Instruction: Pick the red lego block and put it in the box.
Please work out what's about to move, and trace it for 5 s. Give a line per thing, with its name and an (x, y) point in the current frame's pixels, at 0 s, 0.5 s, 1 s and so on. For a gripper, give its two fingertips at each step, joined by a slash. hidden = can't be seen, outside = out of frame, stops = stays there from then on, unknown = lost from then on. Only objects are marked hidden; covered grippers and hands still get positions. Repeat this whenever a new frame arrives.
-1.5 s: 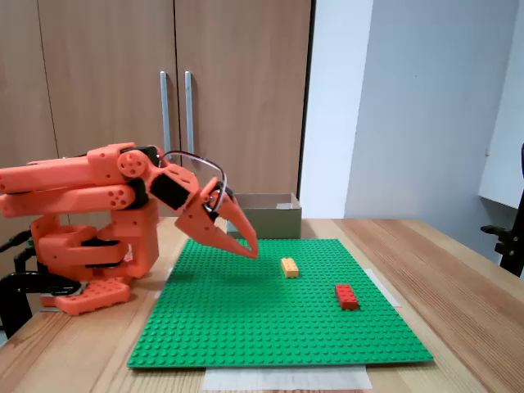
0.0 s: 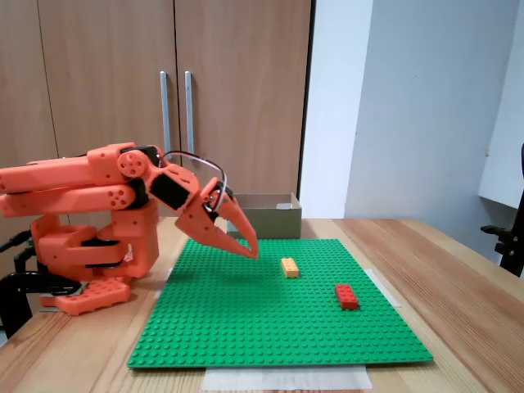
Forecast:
gripper: (252, 270)/(252, 270) (252, 270)/(252, 270) (252, 270)/(252, 270) (252, 270)/(252, 270) (252, 270)/(252, 270) (252, 270)/(252, 270) (251, 268)/(251, 268) (248, 254)/(248, 254) (263, 232)/(267, 229) (273, 222)/(291, 215) (295, 229)/(318, 222)

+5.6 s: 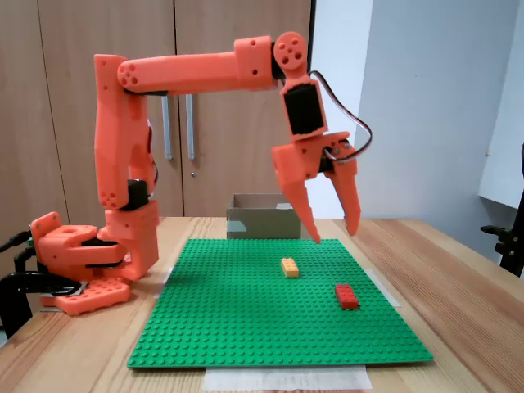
red lego block: (346, 296) (346, 296) (346, 296) (346, 296) (346, 296) (346, 296) (346, 296) (345, 292) (346, 274) (346, 243) (321, 161)
gripper: (321, 252)/(348, 247) (325, 268)/(356, 266) (328, 284)/(359, 284) (330, 299)/(361, 300) (334, 300)/(364, 300) (335, 300)/(361, 300) (335, 303)/(351, 303) (334, 303)/(347, 303) (336, 288)/(347, 288) (341, 242)/(353, 239) (318, 167)/(327, 161)

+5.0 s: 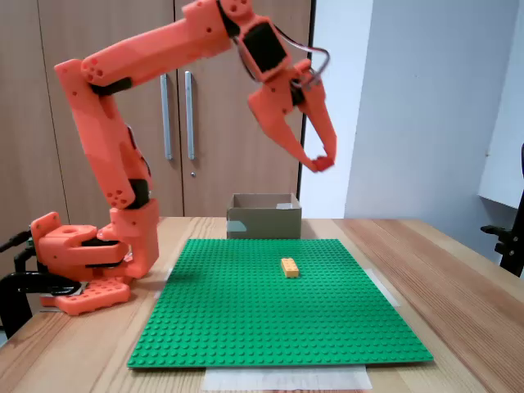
red lego block: (323, 164) (294, 125) (278, 121) (274, 133) (271, 146) (272, 159) (276, 174) (276, 185) hidden hidden hidden
gripper: (320, 171)/(329, 165) (293, 132)/(300, 125) (277, 129)/(281, 123) (262, 140)/(266, 134) (265, 153)/(270, 148) (271, 165)/(275, 161) (273, 180)/(278, 176) (274, 189)/(279, 186) (265, 208)/(270, 205) (260, 222)/(264, 219) (261, 226)/(265, 223)

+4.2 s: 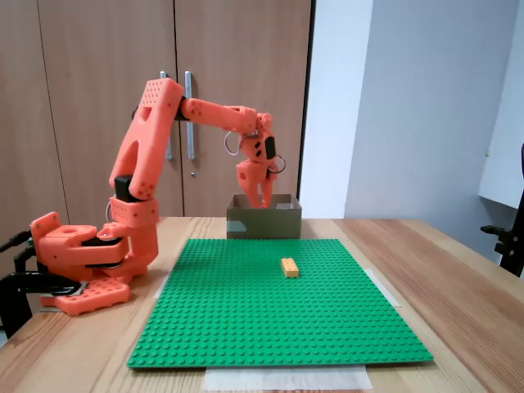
gripper: (260, 215)/(264, 213) (260, 224)/(264, 221) (261, 226)/(265, 223) (262, 226)/(267, 222) (264, 216)/(271, 211) (269, 188)/(272, 184) (278, 164)/(278, 164) (306, 140)/(306, 140) (314, 142)/(314, 142) (293, 178)/(293, 178) (276, 223)/(276, 223)

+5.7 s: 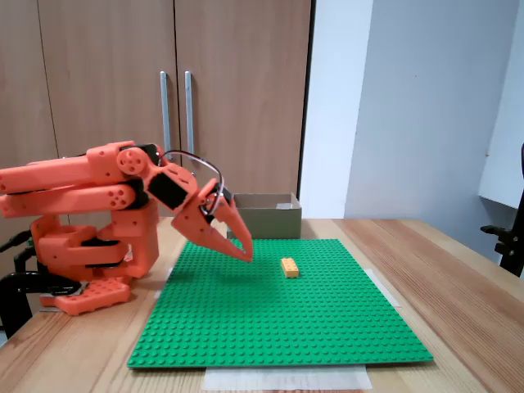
gripper: (251, 263)/(251, 263) (246, 272)/(246, 272) stops

